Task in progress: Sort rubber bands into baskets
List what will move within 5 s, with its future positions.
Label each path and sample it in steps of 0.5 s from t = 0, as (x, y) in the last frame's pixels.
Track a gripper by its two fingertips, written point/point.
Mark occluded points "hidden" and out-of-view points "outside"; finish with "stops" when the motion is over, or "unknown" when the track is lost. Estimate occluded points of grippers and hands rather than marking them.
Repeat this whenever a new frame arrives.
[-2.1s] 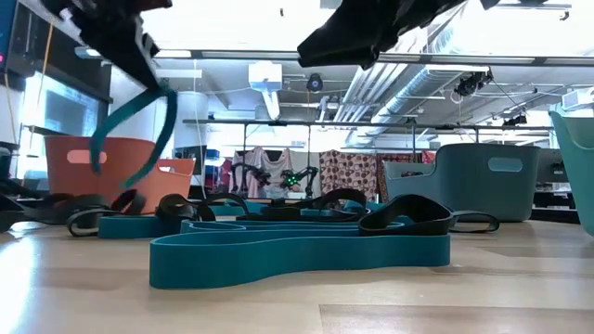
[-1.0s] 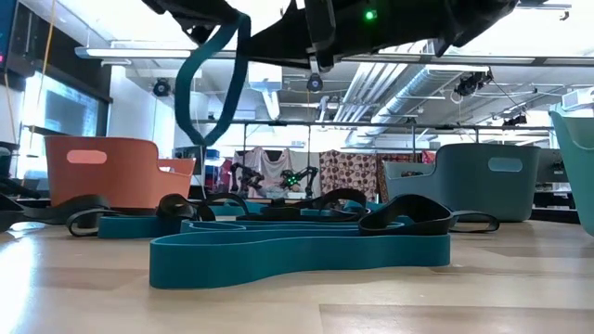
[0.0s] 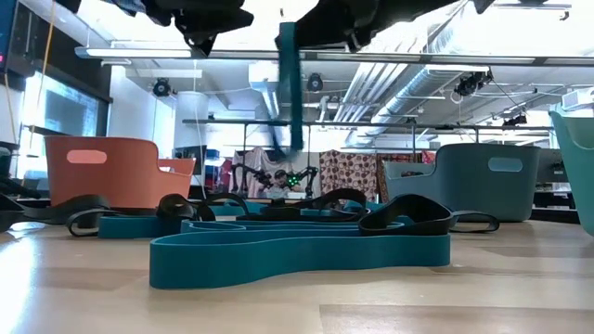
teal rubber band: (289, 90) (385, 65) hidden hidden hidden hidden hidden hidden hidden hidden hidden
robot's left gripper: (251, 20)/(243, 4) (240, 45)/(232, 30) (236, 52)/(228, 37) (236, 55)/(227, 40) (235, 55)/(227, 40) (236, 59)/(228, 45) (233, 106)/(230, 98) (229, 104)/(229, 104) stops
robot's right gripper: (278, 44)/(278, 44) (351, 17)/(351, 17) (476, 38)/(476, 38) outside outside outside outside (506, 30)/(508, 44) (391, 98)/(393, 107) (383, 158)/(391, 162) (383, 207)/(391, 202)

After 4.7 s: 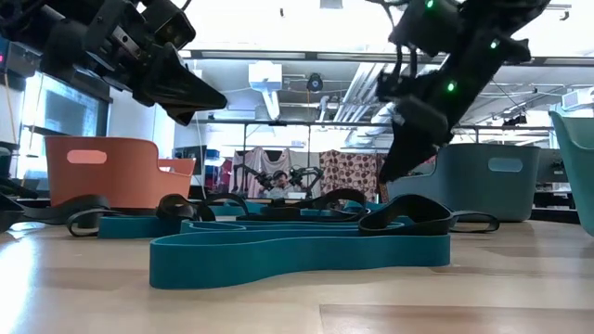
teal rubber band: (382, 209) (382, 209) (390, 189) (408, 123) hidden hidden hidden hidden hidden hidden hidden
teal rubber band: (169, 229) (169, 229) (169, 229) (169, 229) (169, 229) (169, 229) (169, 229) (169, 229) (170, 229) (169, 228) (163, 207)
robot's left gripper: (225, 103)/(225, 103) (225, 103)/(224, 103) (225, 103)/(225, 103) (225, 103)/(224, 103) (224, 103)/(224, 103) (213, 108)/(213, 108) (163, 84)/(163, 84) (149, 148)/(132, 145) (178, 211)/(158, 215) (169, 225)/(156, 229) (161, 179)/(160, 179)
robot's right gripper: (380, 182)/(389, 180) (383, 221)/(390, 215) (370, 193)/(370, 193) (380, 92)/(380, 92) (560, 16)/(560, 16) outside outside outside outside outside outside

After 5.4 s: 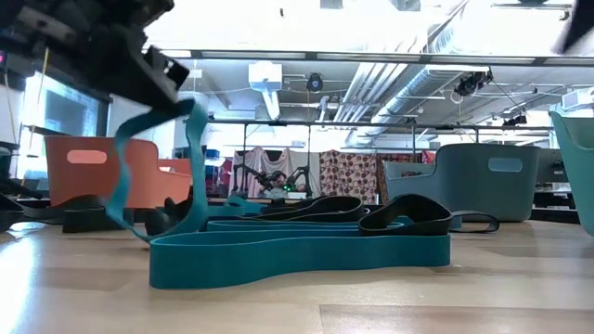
teal rubber band: (159, 171) (237, 106) (258, 81) (297, 62) (345, 42) (373, 30) hidden hidden hidden hidden hidden
robot's left gripper: (182, 109)/(182, 109) (244, 52)/(244, 52) (254, 32)/(254, 32) (253, 32)/(253, 31) (256, 36)/(255, 30) (263, 47)/(259, 37) (262, 49)/(258, 39) (246, 74)/(238, 64) (211, 97)/(194, 86) (220, 139)/(216, 134) (217, 154)/(217, 154)
robot's right gripper: (569, 36)/(564, 54) outside/(361, 2) (268, 10)/(286, 30) (252, 28)/(262, 38) (286, 14)/(287, 15) outside outside outside outside (583, 14)/(573, 29) (437, 33)/(437, 33)

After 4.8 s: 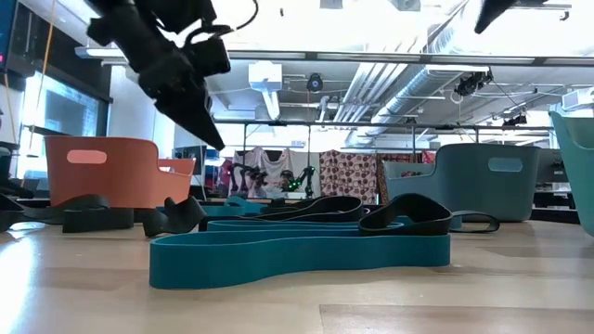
teal rubber band: (237, 208) (237, 208) (237, 208) (237, 208) (237, 208) (237, 208) (234, 200) (230, 190) (228, 176) (234, 143) (246, 123)
robot's left gripper: (222, 149)/(221, 148) (211, 168)/(211, 168) (207, 197)/(208, 199) (207, 219)/(208, 221) (226, 185)/(226, 185) (221, 185)/(222, 185) (216, 214)/(217, 215) (221, 206)/(221, 206) (248, 148)/(248, 148) (266, 96)/(266, 96) (267, 92)/(267, 92)
robot's right gripper: (479, 32)/(479, 33) (396, 45)/(396, 45) (337, 106)/(337, 106) (332, 108)/(332, 108) (325, 107)/(326, 107) (307, 140)/(313, 138) (305, 140)/(311, 138) (305, 139)/(311, 137) (294, 125)/(303, 124) (281, 106)/(294, 102) (282, 98)/(294, 91)

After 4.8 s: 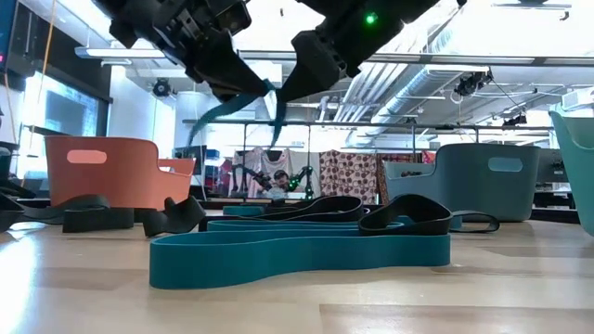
teal rubber band: (237, 123) (259, 123) (259, 122) (266, 123) (334, 113) (490, 89) (571, 116) hidden hidden hidden hidden
robot's left gripper: (266, 92)/(266, 92) (268, 94)/(268, 94) (268, 79)/(268, 79) (268, 79)/(267, 78) (269, 81)/(266, 75) (275, 73)/(269, 62) (273, 76)/(267, 65) (272, 78)/(266, 67) (272, 78)/(266, 67) (287, 90)/(283, 82) (293, 81)/(293, 81)
robot's right gripper: (280, 99)/(293, 92) (295, 89)/(308, 80) (289, 100)/(300, 90) (287, 94)/(287, 94) (308, 76)/(309, 76) (414, 64)/(414, 64) outside outside outside outside (484, 76)/(480, 81)

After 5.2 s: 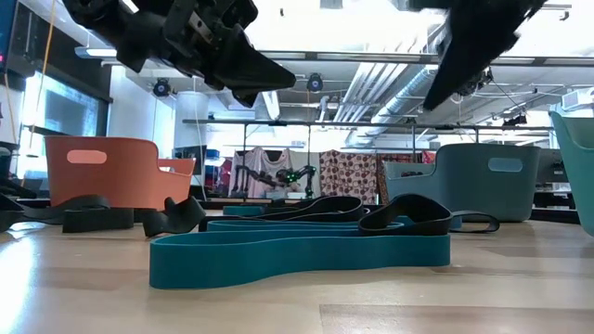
teal rubber band: (410, 221) (410, 221) (410, 221) (426, 172) (526, 102) hidden hidden hidden hidden hidden hidden
teal rubber band: (304, 229) (304, 229) (304, 229) (304, 229) (304, 229) (304, 229) (304, 229) (304, 229) (304, 229) (311, 227) (345, 214)
robot's left gripper: (293, 81)/(293, 81) (291, 76)/(291, 76) (289, 76)/(289, 76) (289, 76)/(289, 76) (287, 79)/(287, 79) (285, 83)/(285, 83) (279, 93)/(279, 93) (204, 101)/(204, 101) (181, 89)/(181, 89) (197, 72)/(197, 72) (200, 69)/(200, 68)
robot's right gripper: (429, 106)/(426, 111) (393, 194)/(392, 191) (398, 232)/(398, 229) (414, 169)/(414, 169) (523, 0)/(523, 0) outside outside outside (420, 108)/(427, 129) (383, 209)/(395, 215) (392, 239)/(393, 239)

